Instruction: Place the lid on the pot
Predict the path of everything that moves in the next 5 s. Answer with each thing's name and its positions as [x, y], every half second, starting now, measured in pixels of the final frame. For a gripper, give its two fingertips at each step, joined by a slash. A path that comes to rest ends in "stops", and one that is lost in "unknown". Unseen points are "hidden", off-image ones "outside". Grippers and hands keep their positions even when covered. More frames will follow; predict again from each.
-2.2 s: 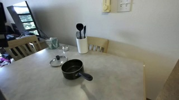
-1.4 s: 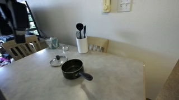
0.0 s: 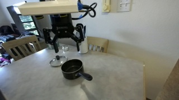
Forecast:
gripper: [78, 51]/[58, 52] [78, 49]/[58, 51] [72, 46]/[55, 48] [63, 42]/[50, 44] [64, 42]/[51, 43] [56, 46]/[48, 45] [56, 50]/[49, 50] [57, 51]/[49, 50] [61, 50]/[52, 51] [60, 55]/[51, 56] [63, 57]/[54, 59]

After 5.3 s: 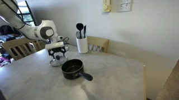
glass lid with black knob: [58, 61] [59, 61] [59, 59] [59, 54] [61, 51] [63, 52] [65, 53] [68, 54] [69, 58] [70, 62] [71, 64]
gripper: [64, 56]/[55, 58] [63, 57]/[56, 59] [61, 58]/[57, 58] [60, 52]/[56, 52] [64, 48]/[60, 49] [64, 49]/[61, 49] [68, 51]/[64, 51] [72, 51]/[67, 51] [71, 55]/[67, 55] [72, 59]/[68, 58] [73, 62]/[69, 61]

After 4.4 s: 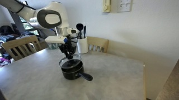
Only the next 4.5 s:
glass lid with black knob: [70, 61] [71, 64] [71, 65] [71, 65] [71, 65] [73, 64] stops
gripper: [72, 58]/[68, 58] [73, 61]/[69, 60] [73, 63]/[69, 62] [73, 63]/[69, 62] [74, 63]/[70, 61] [76, 61]/[72, 60] [77, 61]/[73, 60] [77, 63]/[72, 61] [77, 59]/[68, 57] unknown

